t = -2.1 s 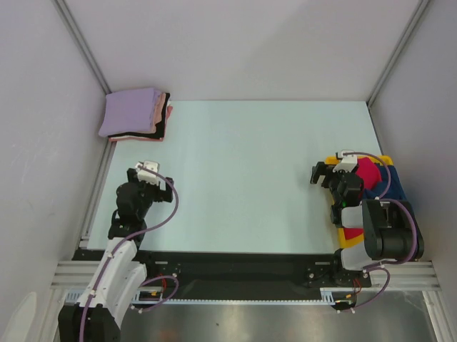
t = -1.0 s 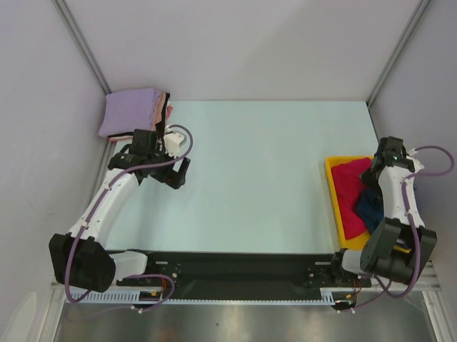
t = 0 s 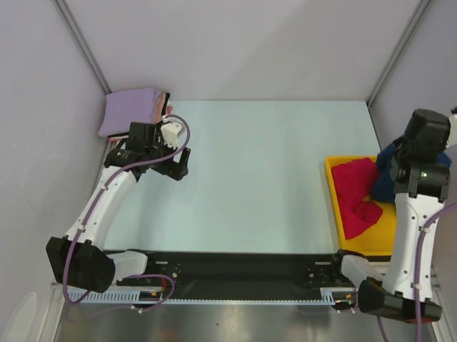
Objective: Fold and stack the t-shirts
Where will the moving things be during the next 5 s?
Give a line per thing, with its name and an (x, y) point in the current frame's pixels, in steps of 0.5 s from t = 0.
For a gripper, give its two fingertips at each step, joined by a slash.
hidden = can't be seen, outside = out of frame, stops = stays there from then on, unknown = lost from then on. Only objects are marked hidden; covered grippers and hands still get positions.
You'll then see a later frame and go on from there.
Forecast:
navy blue t-shirt with cartoon print: (406, 175) (244, 118) (212, 156) (220, 185) (220, 185) (221, 183) (227, 174) (238, 149) (250, 145) (232, 160) (231, 163)
robot's left gripper: (166, 161)/(187, 172) (146, 145)/(170, 153) (138, 138)/(162, 144) (171, 190)/(185, 206) (185, 225)/(189, 242) (186, 224)/(186, 224) (170, 176)/(170, 176) (133, 119)/(133, 119) (126, 87)/(126, 87) (165, 112)/(165, 112) (162, 110)/(179, 119)
robot's right gripper: (414, 141)/(414, 141) (231, 75)/(231, 75) (275, 129)/(276, 129) (285, 172)/(299, 174) (282, 187)/(289, 187) (286, 183)/(293, 183) (298, 165)/(298, 165) (360, 96)/(360, 96) (362, 41)/(362, 41) (292, 76)/(292, 76) (274, 96)/(290, 99)

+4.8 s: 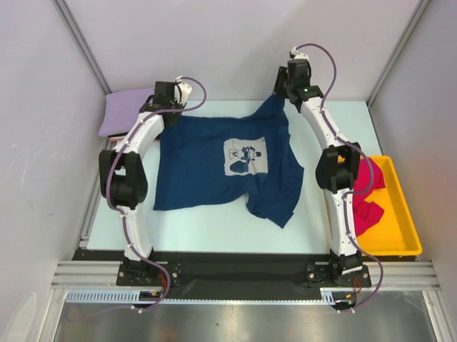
navy blue t-shirt with cartoon print: (231, 162) (232, 163) (232, 163) (233, 162) (233, 160) (234, 157) (234, 157) (234, 157) (234, 157) (235, 153) (236, 139)
robot's left gripper: (166, 116)/(173, 120) (166, 129)/(179, 140) (156, 195)/(164, 211) (161, 196)/(161, 196) (161, 181)/(161, 181) (156, 175)/(156, 175) (157, 169)/(157, 169) (159, 170)/(159, 170) (159, 173)/(159, 173) (155, 181)/(155, 181) (152, 144)/(152, 144)
robot's right gripper: (275, 89)/(284, 90) (290, 129)/(307, 132) (287, 207)/(301, 211) (289, 203)/(289, 203) (288, 207)/(292, 209) (291, 183)/(291, 183) (290, 164)/(293, 165) (302, 183)/(313, 186) (299, 198)/(304, 199) (314, 184)/(314, 184) (333, 107)/(333, 107)

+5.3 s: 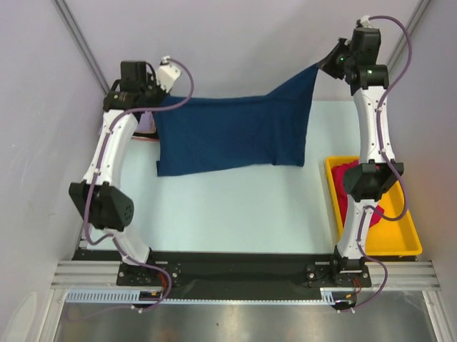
navy blue t-shirt with cartoon print: (237, 130) (238, 133) (240, 136) (240, 167) (237, 169) (236, 164) (235, 162) (234, 161) (234, 160) (234, 160) (236, 171)
robot's left gripper: (155, 99)/(155, 99) (142, 30)/(142, 30) (158, 136)/(158, 136) (154, 206)/(154, 206) (155, 203)/(155, 203) (158, 182)/(158, 182) (158, 179)/(158, 179) (153, 169)/(160, 177) (150, 167)/(158, 175) (151, 181)/(158, 192) (153, 190)/(153, 190)
robot's right gripper: (321, 64)/(321, 64) outside (333, 123)/(333, 123) (320, 212)/(320, 212) (307, 190)/(307, 190) (294, 153)/(294, 153) (293, 144)/(293, 144) (289, 139)/(296, 140) (310, 165)/(318, 167) (303, 184)/(311, 187) (313, 195)/(313, 195)

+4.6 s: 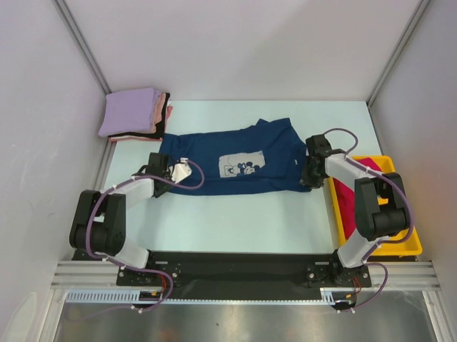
navy blue t-shirt with cartoon print: (234, 160) (236, 174) (236, 188) (236, 197) stops
robot's left gripper: (153, 183)/(157, 190) (150, 192)/(150, 192) (144, 222)/(144, 222) (139, 202)/(147, 216) (143, 194)/(154, 207) (143, 193)/(154, 205) (143, 193)/(154, 205) (143, 192)/(154, 204) (142, 190)/(153, 202) (142, 189)/(154, 199) (137, 166)/(153, 167)
robot's right gripper: (304, 185)/(309, 187) (315, 199)/(315, 199) (316, 226)/(316, 226) (305, 210)/(314, 214) (284, 210)/(293, 214) (286, 219)/(292, 221) (283, 216)/(286, 217) (280, 206)/(280, 206) (263, 191)/(263, 191) (246, 181)/(265, 184) (287, 131)/(298, 136)

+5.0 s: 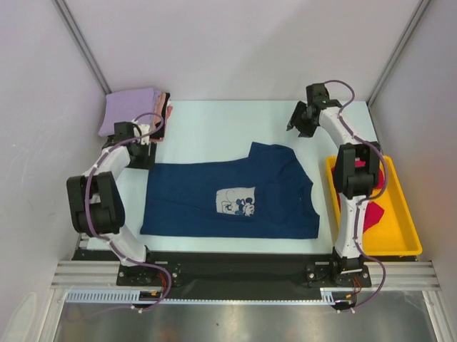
navy blue t-shirt with cartoon print: (236, 197) (236, 197) (235, 196) (234, 195) (234, 195) (234, 195) (234, 195) (235, 193) (235, 194) (234, 204) (233, 208)
robot's left gripper: (138, 167)/(153, 168) (144, 170)/(157, 170) (159, 167)/(159, 167) (152, 159)/(152, 159) (154, 163)/(154, 163) (155, 167)/(155, 167) (155, 167)/(155, 167) (154, 166)/(154, 166) (153, 162)/(153, 162) (151, 180)/(151, 180) (151, 184)/(151, 184)
robot's right gripper: (288, 131)/(298, 136) (281, 142)/(286, 145) (279, 145)/(279, 145) (292, 140)/(294, 141) (261, 137)/(272, 132) (247, 143)/(256, 138) (252, 144)/(254, 144) (266, 132)/(266, 132) (285, 131)/(285, 131) (299, 190)/(299, 190) (306, 203)/(306, 203)

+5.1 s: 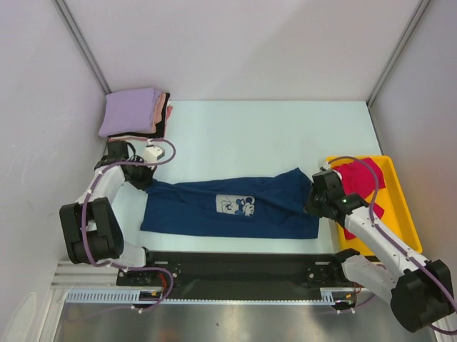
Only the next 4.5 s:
navy blue t-shirt with cartoon print: (233, 208) (233, 209) (233, 209) (233, 206) (232, 198) (231, 201) (231, 205) stops
robot's left gripper: (152, 184)/(152, 184) (142, 185)/(149, 199) (151, 198)/(155, 212) (151, 187)/(151, 187) (151, 154)/(151, 154) (155, 176)/(155, 176) (148, 181)/(148, 181) (148, 186)/(148, 186) (147, 183)/(150, 199) (140, 172)/(150, 188)
robot's right gripper: (306, 209)/(306, 209) (305, 213)/(305, 213) (304, 212)/(304, 212) (304, 200)/(304, 200) (305, 152)/(305, 152) (305, 179)/(305, 179) (306, 206)/(306, 206) (303, 219)/(303, 219) (298, 215)/(312, 221) (278, 197)/(287, 197)

